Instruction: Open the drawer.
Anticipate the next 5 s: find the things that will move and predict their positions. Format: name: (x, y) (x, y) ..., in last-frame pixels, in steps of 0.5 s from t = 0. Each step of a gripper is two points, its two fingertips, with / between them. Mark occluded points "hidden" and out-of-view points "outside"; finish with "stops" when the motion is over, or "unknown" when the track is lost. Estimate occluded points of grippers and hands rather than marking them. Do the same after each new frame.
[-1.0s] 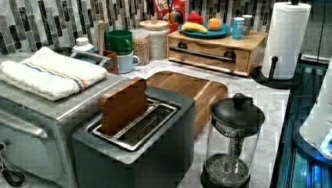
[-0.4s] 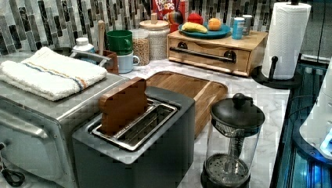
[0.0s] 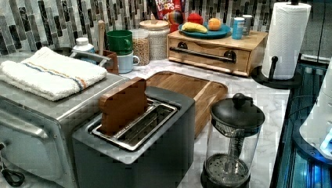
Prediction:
black robot gripper: (155, 17)/(174, 10) (163, 26)/(180, 20) (171, 36)/(187, 30) (183, 43)/(195, 35) (188, 39)/(198, 32) (193, 40)/(202, 32) (193, 47)/(202, 38) (196, 58)/(203, 48) (197, 63)/(206, 52) (197, 67)/(208, 56) (192, 69)/(204, 58)

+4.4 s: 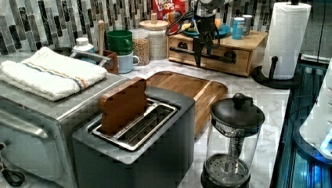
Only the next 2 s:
wooden drawer with black handle: (209, 55) (208, 55) (207, 56) (205, 58) (197, 65)
black robot gripper: (199, 67)/(209, 56) (193, 68)/(204, 57) (187, 70)/(200, 59) (179, 73)/(194, 62) (165, 83)/(181, 71)

